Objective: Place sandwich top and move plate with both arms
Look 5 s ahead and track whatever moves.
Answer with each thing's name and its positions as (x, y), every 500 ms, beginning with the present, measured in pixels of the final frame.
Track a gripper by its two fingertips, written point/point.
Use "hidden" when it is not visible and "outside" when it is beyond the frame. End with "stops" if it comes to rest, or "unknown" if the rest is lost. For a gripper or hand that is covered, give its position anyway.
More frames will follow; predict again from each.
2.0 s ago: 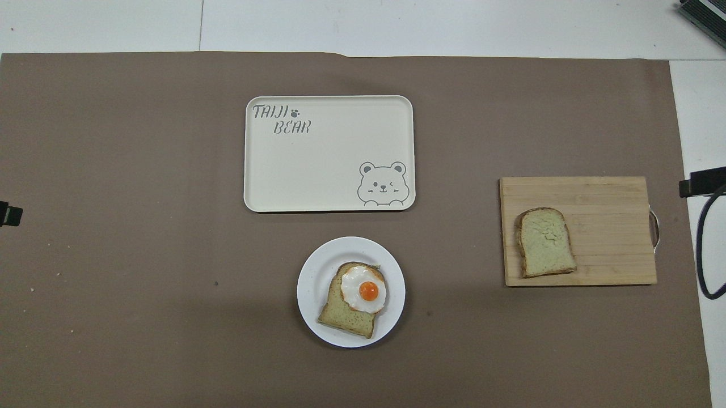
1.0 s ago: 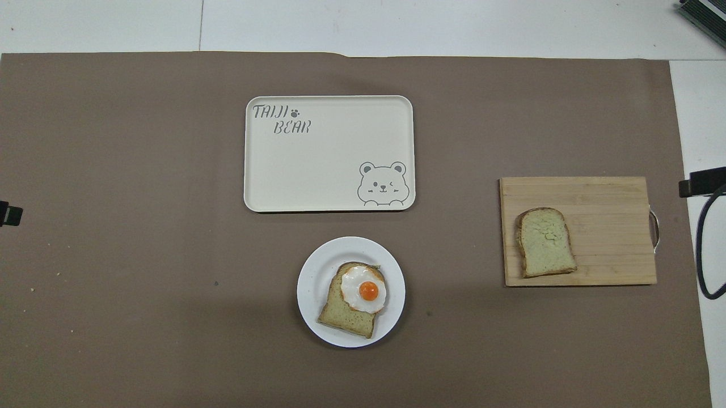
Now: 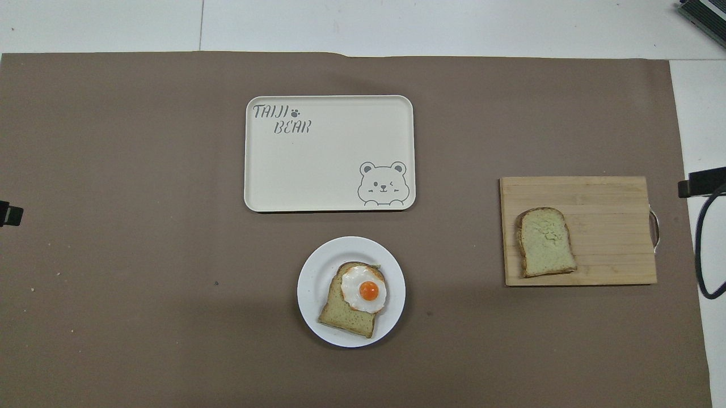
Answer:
robot's right gripper: outside/(685, 189) outside/(685, 189) outside/(684, 190) outside/(684, 191) outside/(683, 193) outside/(681, 196) outside/(679, 197) outside/(676, 199) outside/(667, 203) stops

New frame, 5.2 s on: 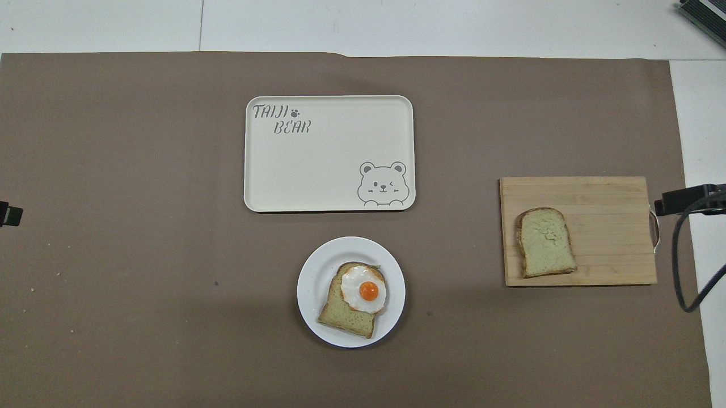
robot's right gripper: (724, 206)/(661, 208) (679, 204)/(623, 206) (648, 206)/(596, 209) (614, 210)/(571, 217) (601, 216)/(562, 224) (594, 223)/(557, 230) (585, 225)/(550, 231) (578, 228)/(552, 233) (565, 230)/(559, 231) (563, 230)/(560, 231) (570, 229)/(567, 229)

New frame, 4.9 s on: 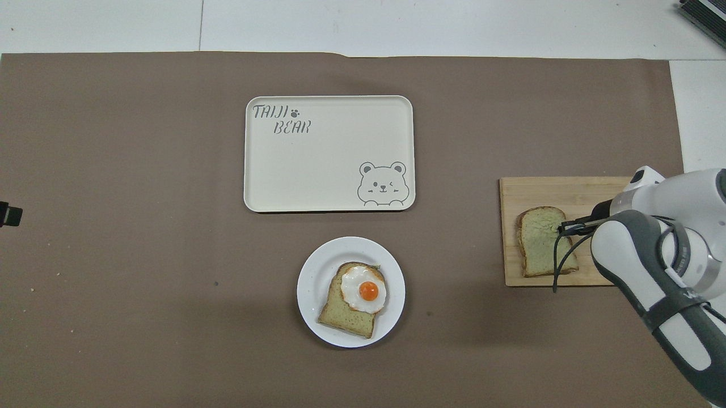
plain bread slice: (547, 241) (563, 244) (583, 248) (583, 249) (512, 249) (434, 259) (382, 280) (353, 291) (345, 292) stops
robot's right gripper: (566, 230)/(562, 230) (586, 232)/(583, 233) (608, 234)/(604, 235) (608, 235)/(605, 236) (537, 238)/(533, 238) (461, 249)/(457, 249) (402, 270)/(398, 271) (372, 279)/(368, 280) (372, 276)/(360, 278) (421, 236)/(379, 241) (475, 230)/(430, 231)

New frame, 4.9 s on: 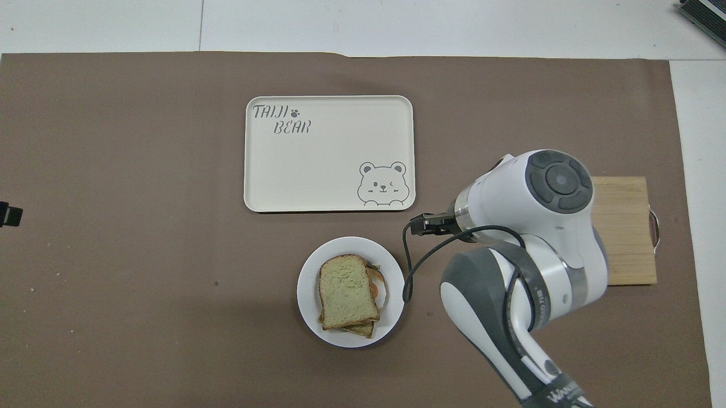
plain bread slice: (346, 292) (346, 292) (346, 292) (346, 292) (346, 292) (346, 292) (347, 292) (350, 292) (352, 289) (335, 245) (298, 160)
white round plate: (351, 291) (351, 291) (351, 291) (351, 291) (351, 291) (351, 291) (352, 291) (353, 291) (355, 287) (336, 245) (300, 159)
bread slice with fried egg: (353, 299) (353, 299) (353, 299) (353, 299) (353, 299) (353, 299) (354, 299) (355, 299) (357, 296) (339, 254) (304, 169)
robot's left gripper: (12, 217)/outside (15, 240)/outside (49, 255)/outside (177, 271)/(136, 269) (282, 286)/(250, 287) (314, 298)/(290, 298) (317, 302)/(298, 301) (311, 302)/(304, 302) (311, 298)/(309, 298) (287, 259)/(286, 260) (243, 175)/(242, 176)
robot's right gripper: (467, 228)/(422, 230) (516, 239)/(470, 239) (570, 238)/(525, 235) (618, 242)/(574, 233) (661, 204)/(609, 197) (713, 178)/(651, 174) outside/(668, 180) stops

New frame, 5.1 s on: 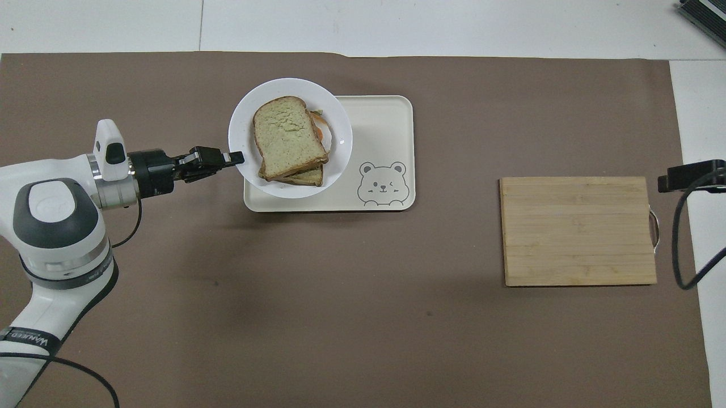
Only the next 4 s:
plain bread slice: (288, 138) (308, 115) (314, 120) stops
white round plate: (290, 137) (308, 115) (315, 122) stops
bread slice with fried egg: (295, 146) (312, 124) (318, 129) stops
robot's left gripper: (241, 158)/(240, 158) (264, 131)/(263, 132) (277, 131)/(266, 135) (246, 112)/(217, 118) (196, 120)/(156, 114) (50, 135)/outside (0, 191)/outside (17, 202)/outside (15, 219)/outside

